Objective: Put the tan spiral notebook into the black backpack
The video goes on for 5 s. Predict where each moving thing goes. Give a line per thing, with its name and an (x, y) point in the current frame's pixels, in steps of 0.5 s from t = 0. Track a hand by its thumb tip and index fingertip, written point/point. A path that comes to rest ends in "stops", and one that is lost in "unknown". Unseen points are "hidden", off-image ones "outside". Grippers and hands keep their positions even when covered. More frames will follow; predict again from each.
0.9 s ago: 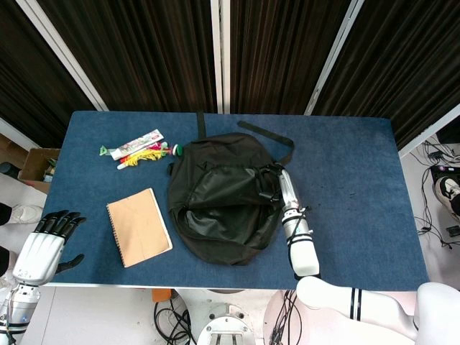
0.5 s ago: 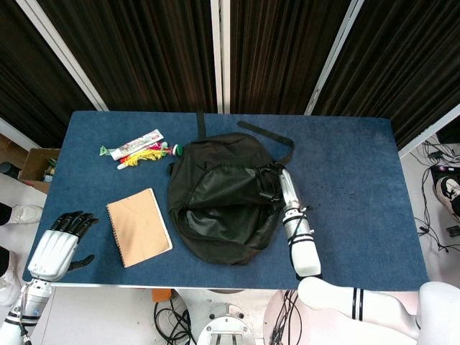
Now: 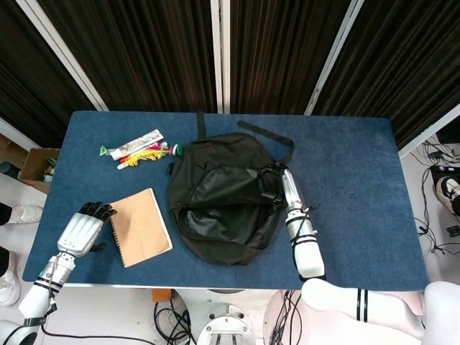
tan spiral notebook: (139, 227) (139, 227) (147, 224) (153, 216) (154, 214) (152, 215) (151, 216) (169, 226) (211, 244) (230, 240) (236, 222)
left robot hand: (105, 245)/(116, 211) (115, 245)/(126, 211) (126, 241)/(138, 208) (133, 232)/(142, 203) (137, 229)/(152, 210) (136, 229)/(143, 217) (137, 231)/(137, 224) (151, 245)/(156, 239) (195, 263)/(201, 259) (218, 257)/(224, 254) (234, 238)/(240, 234)
right robot hand: (262, 193)/(260, 175) (262, 193)/(261, 175) (263, 192)/(262, 175) (262, 192)/(260, 175) (264, 191)/(263, 174) (264, 192)/(262, 174) (261, 190)/(260, 173) (256, 186)/(254, 169) (254, 183)/(253, 166) (250, 185)/(248, 168) (239, 191)/(235, 173)

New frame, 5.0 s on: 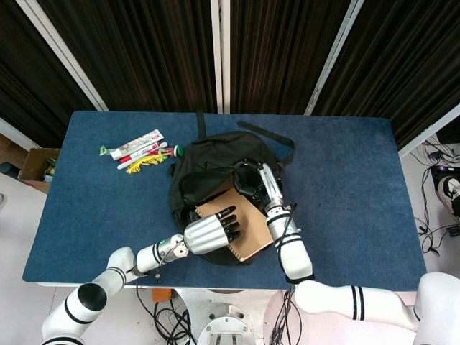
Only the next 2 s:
tan spiral notebook: (236, 222) (229, 210) (224, 204) (224, 204) hidden
left robot hand: (234, 238)/(240, 234) (223, 220)/(227, 212) (215, 209)/(219, 199) (183, 216)/(188, 200) (132, 218)/(133, 197)
right robot hand: (239, 191)/(235, 173) (235, 197)/(231, 179) (233, 199)/(229, 179) (237, 199)/(233, 179) (247, 241)/(237, 199)

